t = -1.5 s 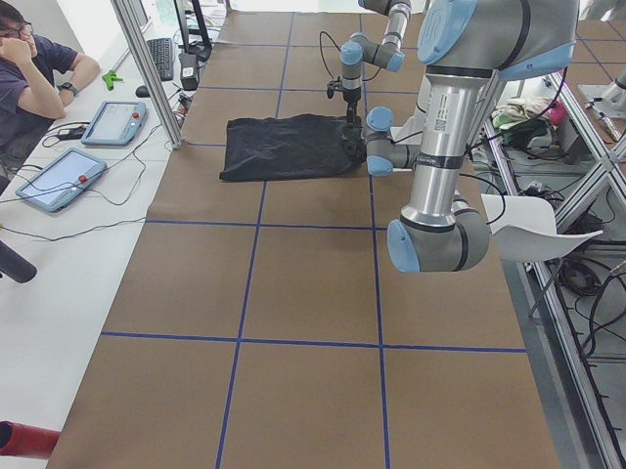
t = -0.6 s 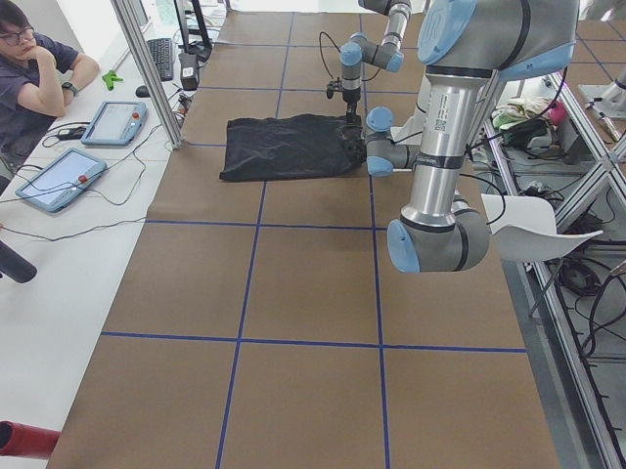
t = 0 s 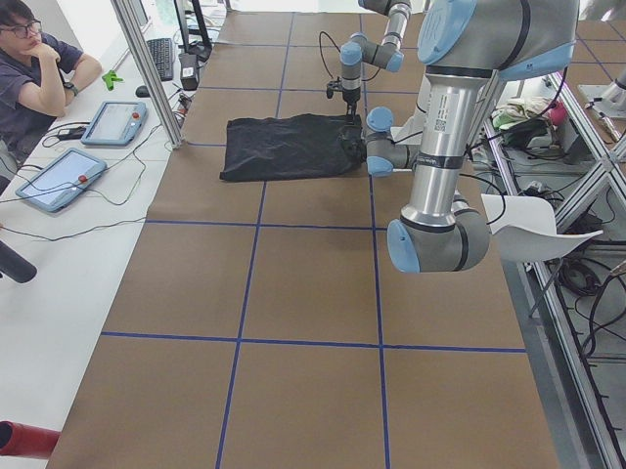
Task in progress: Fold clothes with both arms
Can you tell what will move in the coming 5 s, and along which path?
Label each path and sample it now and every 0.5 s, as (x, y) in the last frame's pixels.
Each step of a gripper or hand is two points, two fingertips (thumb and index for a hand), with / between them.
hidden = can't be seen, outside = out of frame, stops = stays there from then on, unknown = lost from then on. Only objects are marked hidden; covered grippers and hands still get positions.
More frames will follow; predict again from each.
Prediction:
black garment: (291, 148) (292, 147) (292, 147) (299, 144) (306, 140) (306, 139) (297, 140) (288, 141) (281, 141) stops
hand on the left: (34, 47)/(24, 52) (36, 48)/(26, 54) (37, 50)/(27, 56) (38, 51)/(28, 57) (40, 49)/(32, 51) (43, 46)/(41, 37) (41, 47)/(38, 39) (38, 48)/(35, 42) (36, 49)/(31, 44) (33, 49)/(32, 45) (31, 49)/(37, 44)
robot's left gripper: (363, 156)/(362, 156) (362, 157)/(362, 156) (363, 156)/(362, 155) (368, 147)/(367, 146) (378, 141)/(378, 140) (378, 133)/(378, 132) (348, 115)/(347, 114) (313, 116)/(313, 116) (278, 127)/(278, 126) (259, 130)/(258, 130) (253, 137)/(252, 136)
robot's right gripper: (353, 126)/(354, 120) (353, 123)/(353, 123) (352, 121)/(352, 121) (363, 111)/(363, 111) (368, 104)/(368, 103) (356, 96)/(356, 96) (340, 89)/(340, 89) (315, 87)/(315, 87) (284, 93)/(284, 93) (270, 95)/(270, 94) (270, 100)/(270, 100)

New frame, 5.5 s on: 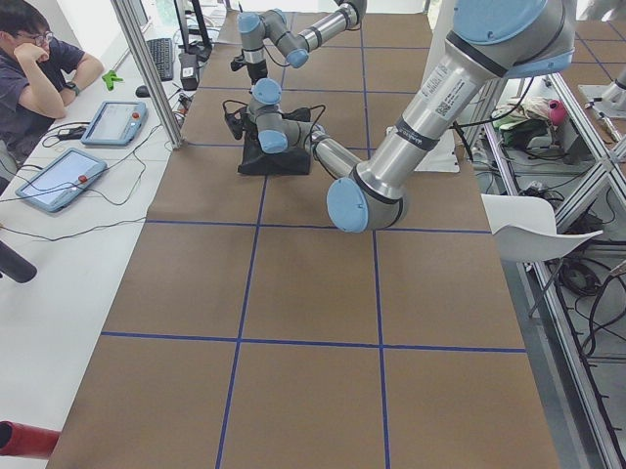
hand on the left: (28, 48)/(41, 44) (28, 48)/(41, 44) (30, 49)/(43, 45) (36, 52)/(47, 50) (42, 54)/(52, 54) (58, 66)/(68, 67) (75, 78)/(85, 81) (86, 86)/(95, 89) stops
hand on the right: (56, 100)/(52, 107) (56, 100)/(52, 107) (56, 99)/(52, 106) (56, 99)/(52, 105) (56, 98)/(52, 105) (61, 99)/(57, 107) (68, 100)/(64, 109) (72, 101)/(67, 111) stops
robot's left gripper: (249, 137)/(248, 137) (246, 143)/(241, 134) (243, 143)/(232, 122) (258, 144)/(246, 123) (262, 141)/(251, 119) (263, 131)/(252, 110) (264, 131)/(253, 109) (263, 132)/(252, 110) (265, 134)/(257, 111) (266, 176)/(266, 152) (257, 232)/(266, 208)
robot's right gripper: (266, 106)/(267, 105) (259, 106)/(264, 103) (251, 101)/(262, 93) (264, 116)/(272, 107) (272, 123)/(278, 112) (270, 116)/(275, 105) (266, 114)/(271, 102) (265, 116)/(269, 104) (248, 97)/(252, 85) (252, 63)/(254, 52) (274, 41)/(273, 30)

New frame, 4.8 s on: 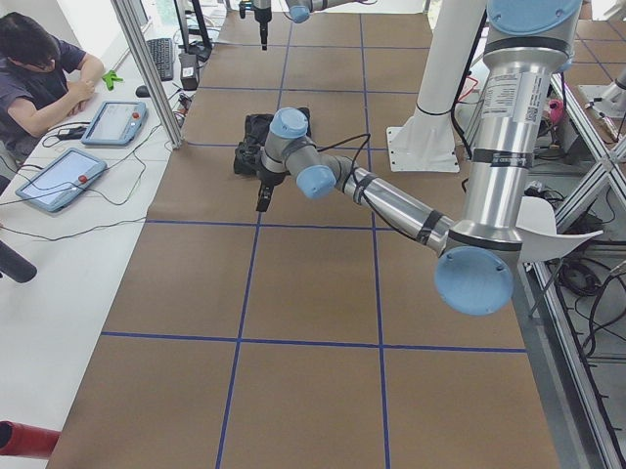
robot's left gripper: (259, 211)/(265, 187) (258, 259)/(271, 235) (251, 284)/(268, 260) (252, 300)/(269, 275) (267, 309)/(284, 282) (276, 316)/(291, 286) (276, 334)/(291, 302) (261, 350)/(277, 318) (257, 350)/(274, 318) stops
robot's right gripper: (267, 49)/(267, 38) (280, 23)/(280, 14) (292, 12)/(292, 4) (303, 12)/(303, 4) (309, 13)/(310, 5) (313, 14)/(314, 6) (317, 14)/(319, 6) stops

